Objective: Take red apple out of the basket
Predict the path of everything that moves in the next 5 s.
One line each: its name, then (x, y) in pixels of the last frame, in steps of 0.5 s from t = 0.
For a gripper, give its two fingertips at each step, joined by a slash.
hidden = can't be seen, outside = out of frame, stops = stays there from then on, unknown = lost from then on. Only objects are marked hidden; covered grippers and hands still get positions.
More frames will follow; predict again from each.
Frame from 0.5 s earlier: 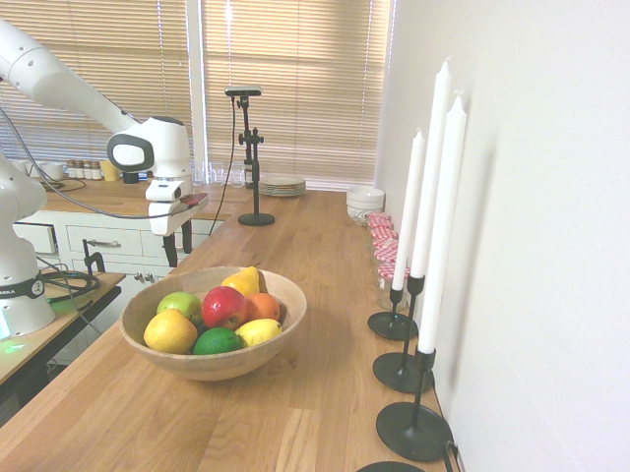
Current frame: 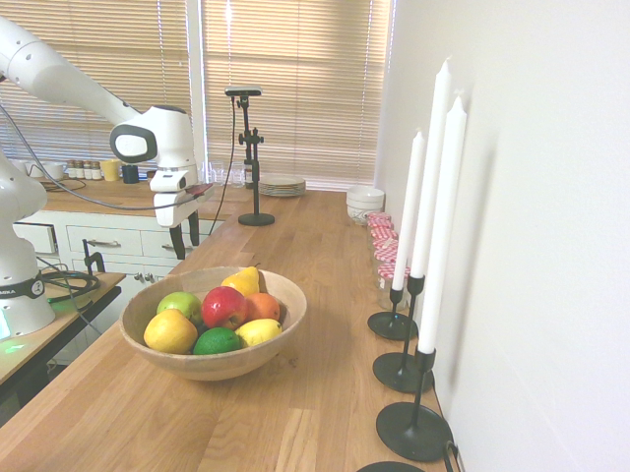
red apple: (224, 309) (224, 309) (224, 309) (224, 309) (222, 309) (220, 309) (220, 309) (220, 309) (224, 292) (239, 252) (254, 211)
robot gripper: (182, 260)/(196, 246) (187, 263)/(207, 247) (192, 266)/(218, 248) (194, 280)/(226, 260) (195, 301)/(232, 278) (196, 322)/(237, 296) (199, 329)/(238, 302) (199, 329)/(237, 303) (207, 311)/(239, 286) (226, 266)/(249, 245) (245, 221)/(259, 204)

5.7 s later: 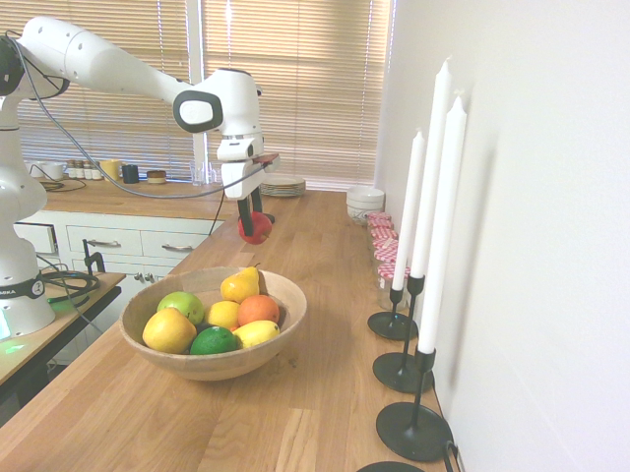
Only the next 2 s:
red apple: (255, 227) (257, 253) (260, 265) (261, 267) (262, 270)
robot gripper: (249, 236)/(259, 220) (251, 262)/(261, 245) (254, 274)/(264, 257) (254, 278)/(264, 260) (254, 281)/(265, 264)

